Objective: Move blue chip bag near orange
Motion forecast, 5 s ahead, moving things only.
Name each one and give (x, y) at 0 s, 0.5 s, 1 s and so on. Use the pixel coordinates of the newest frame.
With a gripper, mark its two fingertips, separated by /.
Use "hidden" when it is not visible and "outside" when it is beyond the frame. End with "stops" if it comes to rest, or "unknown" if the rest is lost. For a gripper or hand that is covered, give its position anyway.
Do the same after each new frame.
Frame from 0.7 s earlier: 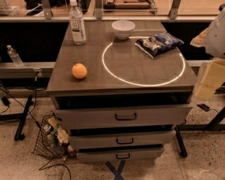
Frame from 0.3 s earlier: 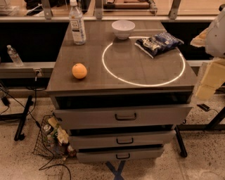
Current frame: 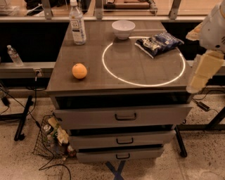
blue chip bag: (159, 44) (159, 44) (159, 44) (159, 44) (159, 44) (159, 44) (160, 43) (146, 45) (133, 47) (119, 53) (107, 67)
robot gripper: (191, 91)/(187, 37) (179, 75)/(181, 28) (169, 65)/(175, 28) (159, 59)/(170, 30) (149, 53)/(166, 33) (149, 49)/(160, 36) (152, 47)/(153, 43) (144, 46)/(144, 43) (135, 46)/(135, 42) (126, 51)/(125, 48) (114, 68)/(112, 65)

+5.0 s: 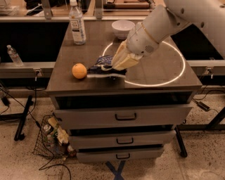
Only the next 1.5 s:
blue chip bag: (107, 67) (105, 70) (103, 73) (102, 74)
robot gripper: (114, 68)/(112, 65) (113, 74)/(109, 67) (111, 80)/(106, 69) (110, 84)/(104, 70)

